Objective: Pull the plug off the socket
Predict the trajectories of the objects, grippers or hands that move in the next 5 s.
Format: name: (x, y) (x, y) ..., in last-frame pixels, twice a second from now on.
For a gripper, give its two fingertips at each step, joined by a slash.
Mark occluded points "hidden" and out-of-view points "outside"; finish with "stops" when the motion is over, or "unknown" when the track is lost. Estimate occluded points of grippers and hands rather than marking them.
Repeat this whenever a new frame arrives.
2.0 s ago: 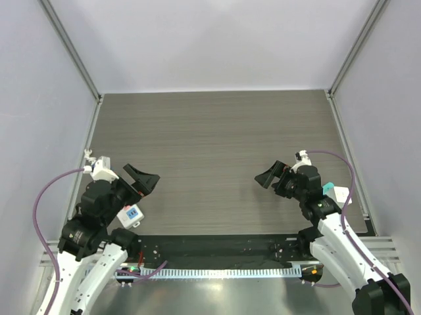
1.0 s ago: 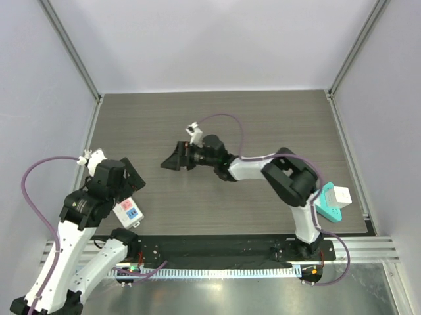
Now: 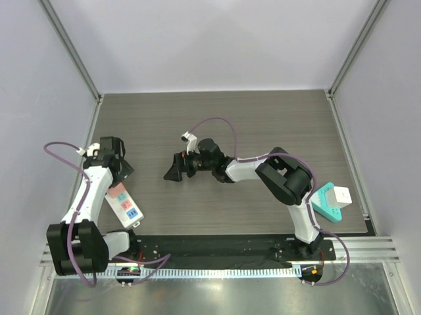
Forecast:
white power strip: (116, 194) (117, 193) (122, 191) (131, 186) (140, 182) (141, 181) (141, 180) (142, 180) (149, 177) stops
pink cube plug: (114, 188) (115, 187) (120, 185) (128, 181) (135, 177) (135, 176) (136, 161) (136, 159) (152, 158) (186, 153) (209, 133)
robot's left gripper: (105, 192)/(124, 176) (109, 193)/(123, 181) (113, 191)/(125, 181) (125, 185)/(136, 175) (131, 183)/(141, 172) (130, 182)/(141, 172) (130, 171)/(141, 161) (129, 168)/(139, 158) (145, 167)/(156, 158) (181, 159)/(193, 152) (205, 139)/(214, 131)
robot's right gripper: (165, 177)/(176, 171) (157, 180)/(167, 174) (151, 184)/(160, 179) (145, 186)/(153, 183) (143, 189)/(149, 188) (144, 188)/(148, 188) (145, 185)/(148, 187) (145, 184)/(154, 183) (178, 161)/(191, 159) (228, 144)/(240, 149) (230, 138)/(242, 142)

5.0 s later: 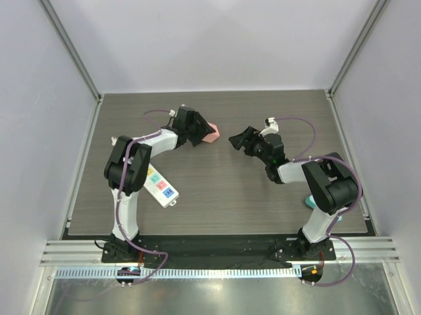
white power strip: (149, 177) (149, 177) (149, 177) (149, 177) (149, 177) (149, 177) (147, 177) (148, 186) stops
robot's left gripper: (205, 139)/(214, 131) (197, 138)/(213, 126) (149, 144)/(169, 132) (129, 161)/(148, 146) (128, 166)/(144, 151) (129, 165)/(142, 152) (129, 162)/(140, 153) (131, 168)/(143, 160) (130, 164)/(143, 157) stops
robot's right gripper: (230, 138)/(242, 142) (226, 138)/(238, 142) (211, 140)/(223, 141) (193, 155)/(207, 152) (190, 154)/(204, 150) (185, 156)/(198, 151) (170, 162)/(182, 156) (153, 174)/(163, 169) (149, 172)/(156, 170) (146, 172)/(149, 171) (143, 170)/(146, 171)

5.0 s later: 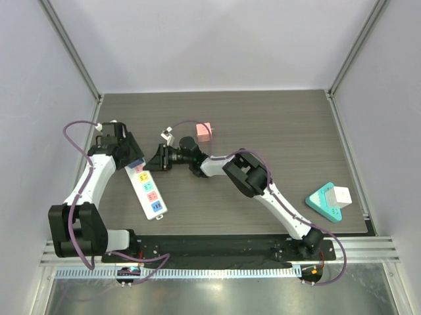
blue cube plug: (135, 159) (134, 157) (137, 153) (144, 151) (168, 147) (183, 139) (181, 141) (177, 140) stops
robot's left gripper: (129, 163)/(142, 156) (130, 160)/(143, 153) (129, 158)/(142, 151) (142, 156)/(153, 149) (166, 155)/(175, 146) (181, 143)/(188, 135) (174, 148)/(188, 136) (151, 145)/(170, 134) (177, 181)/(196, 175) (208, 186)/(227, 187) (211, 180)/(227, 183)
robot's right gripper: (144, 170)/(146, 171) (144, 170)/(148, 172) (145, 170)/(150, 171) (167, 170)/(179, 167) (206, 142)/(218, 143) (205, 143)/(216, 144) (203, 143)/(214, 145) (205, 149)/(218, 151) (225, 155)/(244, 158) (285, 150)/(305, 162) (282, 153)/(303, 164)

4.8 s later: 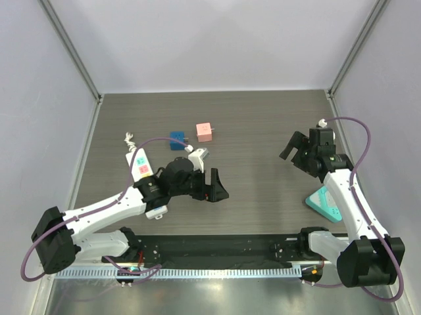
teal triangular socket: (326, 202) (326, 202) (326, 202) (326, 202) (326, 202) (326, 203) (317, 204) (290, 200) (263, 195) (245, 193) (246, 196)
white cube plug: (339, 197) (339, 197) (339, 197) (339, 197) (339, 197) (338, 198) (330, 199) (301, 194) (270, 187) (249, 184) (253, 188)
robot's left gripper: (212, 191)/(228, 194) (209, 160)/(225, 158) (265, 173)/(280, 172) (297, 188)/(310, 187) (303, 197)/(314, 195) (309, 197)/(317, 194) (307, 197)/(310, 196) (275, 193)/(279, 191) (242, 193)/(245, 191) (223, 194)/(223, 194) (230, 192)/(240, 189)
robot's right gripper: (282, 155)/(302, 167) (288, 152)/(309, 164) (297, 152)/(318, 167) (307, 151)/(328, 168) (312, 149)/(333, 167) (313, 150)/(335, 168) (313, 151)/(334, 168) (291, 162)/(314, 173) (255, 172)/(277, 176) (241, 178)/(262, 178) (243, 183)/(264, 182)

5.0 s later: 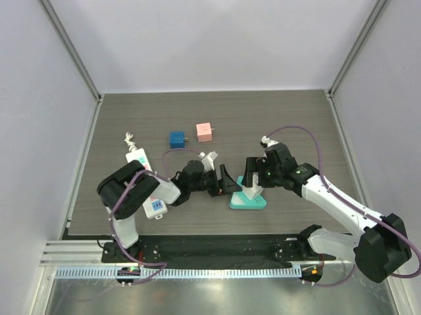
teal triangular socket: (246, 196) (248, 197) (245, 197) (239, 195) stops
white cube plug: (253, 188) (257, 189) (251, 189) (246, 187) (244, 186) (242, 186) (242, 186) (243, 185) (244, 185) (245, 186) (247, 184)
robot's left gripper: (232, 192)/(242, 189) (238, 195)/(243, 193) (236, 194)/(238, 192) (228, 192)/(230, 190) (226, 192)/(229, 190) (226, 192)/(228, 190) (225, 192)/(228, 189) (226, 191)/(229, 189) (227, 191)/(230, 188) stops
robot's right gripper: (243, 183)/(264, 182) (243, 182)/(264, 182) (242, 186)/(263, 185) (235, 195)/(256, 190) (234, 188)/(252, 183) (233, 187)/(249, 182) (233, 187)/(249, 182) (234, 186)/(249, 181) (236, 187)/(250, 182) (238, 188)/(253, 184) (240, 186)/(255, 183)

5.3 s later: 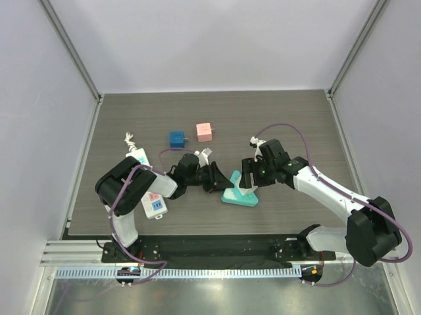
teal triangular socket: (239, 192) (239, 190) (240, 189) (241, 188) (240, 189) (236, 193) (233, 197) stops
white cube plug: (248, 184) (251, 181) (252, 181) (252, 179) (250, 172) (243, 155) (236, 139) (232, 130) stops
robot's left gripper: (229, 188)/(232, 186) (231, 183)/(234, 181) (229, 187)/(232, 185) (232, 180)/(235, 178) (230, 184)/(234, 182) (228, 187)/(232, 184) (216, 193)/(228, 189) (205, 193)/(217, 190) stops
robot's right gripper: (241, 185)/(256, 182) (245, 182)/(258, 182) (241, 186)/(256, 183) (247, 177)/(261, 178) (243, 183)/(258, 181) (246, 164)/(261, 164) (233, 143)/(247, 142) (229, 134)/(243, 134) (226, 130)/(240, 131) (223, 134)/(240, 135) (222, 136)/(240, 136)

